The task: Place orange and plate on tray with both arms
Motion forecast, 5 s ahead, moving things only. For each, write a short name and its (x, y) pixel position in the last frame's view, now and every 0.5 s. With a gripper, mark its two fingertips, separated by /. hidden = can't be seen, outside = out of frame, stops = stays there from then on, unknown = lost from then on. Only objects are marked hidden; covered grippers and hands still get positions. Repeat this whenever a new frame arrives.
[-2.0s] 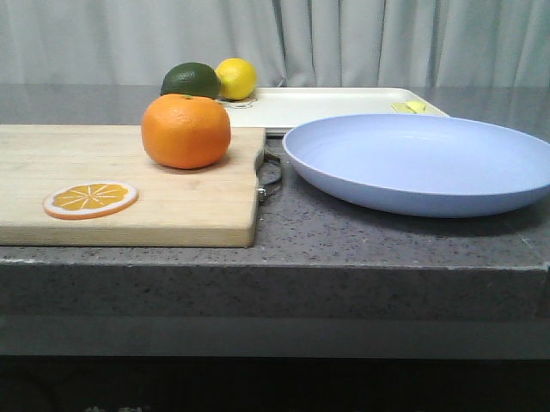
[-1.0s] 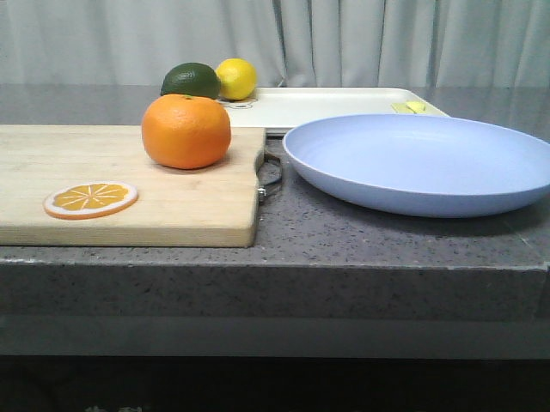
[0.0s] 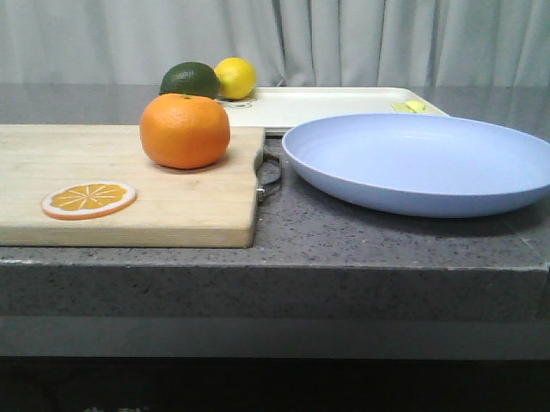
whole orange: (187, 131) (187, 131) (187, 131) (187, 131) (187, 131) (187, 131) (193, 112) (203, 82) (310, 73) (405, 123) (408, 136)
robot's left gripper: outside outside outside outside outside (154, 28)/(219, 23) (172, 137)/(231, 151) (177, 128)/(225, 139) (324, 62)/(380, 61) (391, 128)/(453, 135) (387, 97)/(460, 105)

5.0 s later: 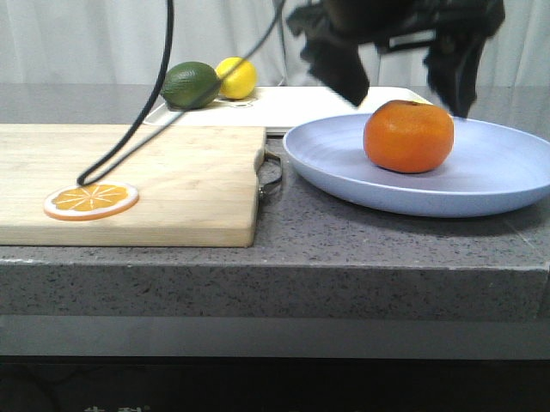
whole orange: (408, 136) (408, 136) (408, 136) (408, 136) (408, 136) (408, 136) (408, 136) (409, 136) (412, 136) (384, 116) (306, 57)
light blue plate: (421, 164) (421, 164) (421, 164) (421, 164) (421, 164) (421, 164) (421, 164) (423, 164) (426, 165) (412, 140) (390, 58)
robot's left gripper: (386, 99)/(460, 107) (401, 79)/(404, 79) (382, 71)/(382, 71) outside outside outside outside stops
robot's right gripper: outside outside outside outside outside outside (541, 71)/outside (516, 134)/outside (540, 138)/(548, 139) (526, 85)/(531, 87) (505, 11)/(509, 14)

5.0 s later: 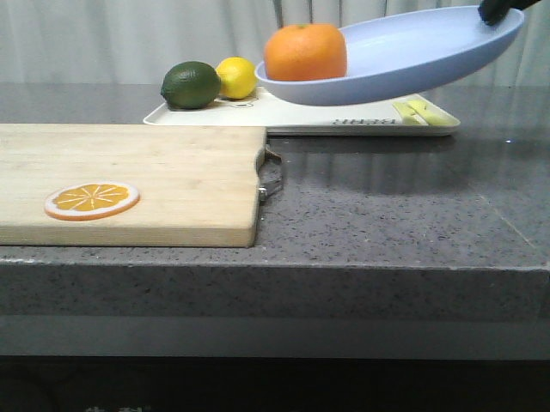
whole orange: (305, 57) (263, 62) (245, 79) (251, 88) (253, 90) stops
light blue plate: (389, 57) (319, 63) (295, 81) (299, 93) (301, 97) stops
robot's right gripper: (503, 12)/(508, 15) (412, 31)/(416, 34) (374, 64)/(377, 67) (387, 77)/(391, 79) (379, 64)/(400, 78) (405, 21)/(405, 21) outside outside outside outside outside

